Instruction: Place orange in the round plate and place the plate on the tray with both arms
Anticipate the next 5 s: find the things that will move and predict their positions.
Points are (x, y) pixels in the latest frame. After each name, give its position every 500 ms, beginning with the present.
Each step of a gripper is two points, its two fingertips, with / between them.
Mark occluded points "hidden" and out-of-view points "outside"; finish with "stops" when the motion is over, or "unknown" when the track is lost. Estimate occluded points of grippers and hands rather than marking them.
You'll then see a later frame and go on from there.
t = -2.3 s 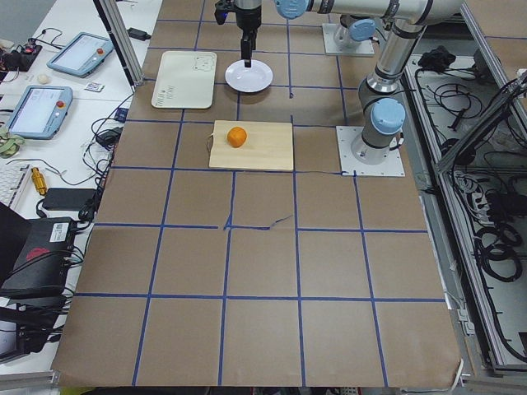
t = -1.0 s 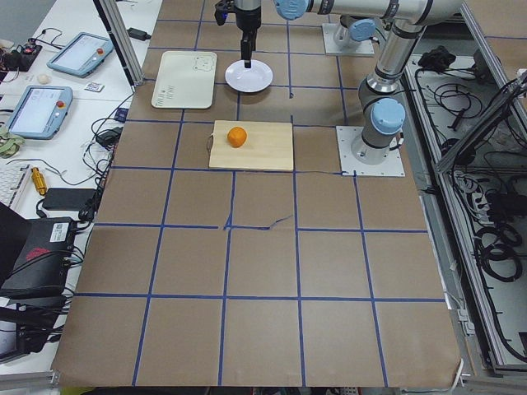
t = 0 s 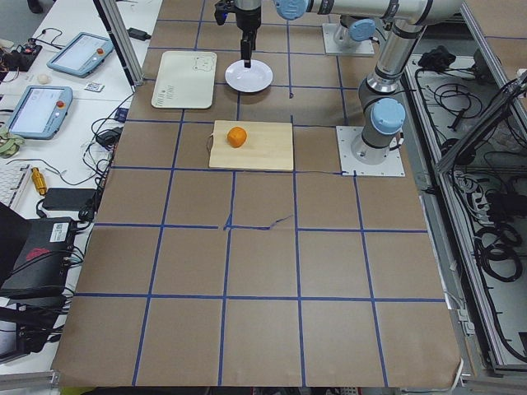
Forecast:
orange: (237, 137) (237, 137) (237, 137) (237, 137) (237, 137) (237, 137) (237, 137) (230, 126) (222, 111) (220, 96) (231, 83)
robot's left gripper: (248, 68)/(253, 52) (248, 75)/(252, 59) (244, 93)/(245, 76) (237, 113)/(232, 96) (238, 123)/(228, 107) (238, 133)/(228, 118) (243, 142)/(233, 128) (240, 143)/(231, 130) (226, 130)/(217, 119) (225, 97)/(214, 87) (241, 78)/(232, 68)

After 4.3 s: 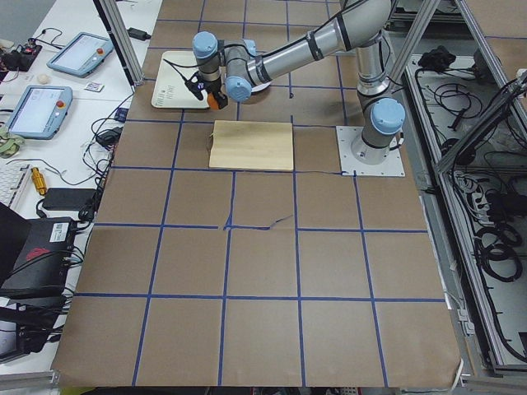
orange: (216, 100) (227, 87) (239, 74) (243, 75) (248, 76) (253, 75) stops
robot's left gripper: (222, 108)/(212, 98) (235, 82)/(225, 72) (247, 77)/(238, 67) (249, 76)/(239, 67) (246, 72)/(235, 59) (233, 81)/(223, 66) (219, 85)/(213, 68) (218, 85)/(213, 67) (234, 86)/(230, 69) (236, 84)/(232, 68) (236, 81)/(232, 65)
robot's right gripper: outside outside outside outside outside (233, 8)/(234, 0) (234, 38)/(236, 33) (241, 58)/(244, 53) (245, 65)/(248, 61) (248, 69)/(251, 66) (250, 71)/(252, 69)

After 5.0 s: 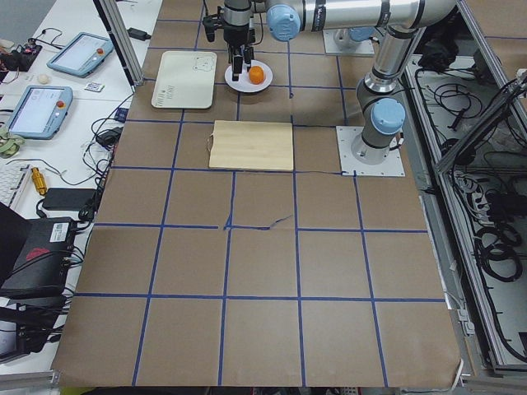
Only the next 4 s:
orange: (257, 75) (246, 70) (236, 65) (216, 64) (191, 69) (189, 73) stops
white round plate: (249, 76) (238, 71) (228, 66) (209, 65) (184, 68) (181, 73) stops
robot's right gripper: (250, 71)/(252, 69) (249, 71)/(249, 71) (241, 66)/(241, 65) (215, 52)/(216, 52) (190, 61)/(191, 61) (188, 62)/(190, 62) (186, 42)/(191, 37) (203, 5)/outside outside

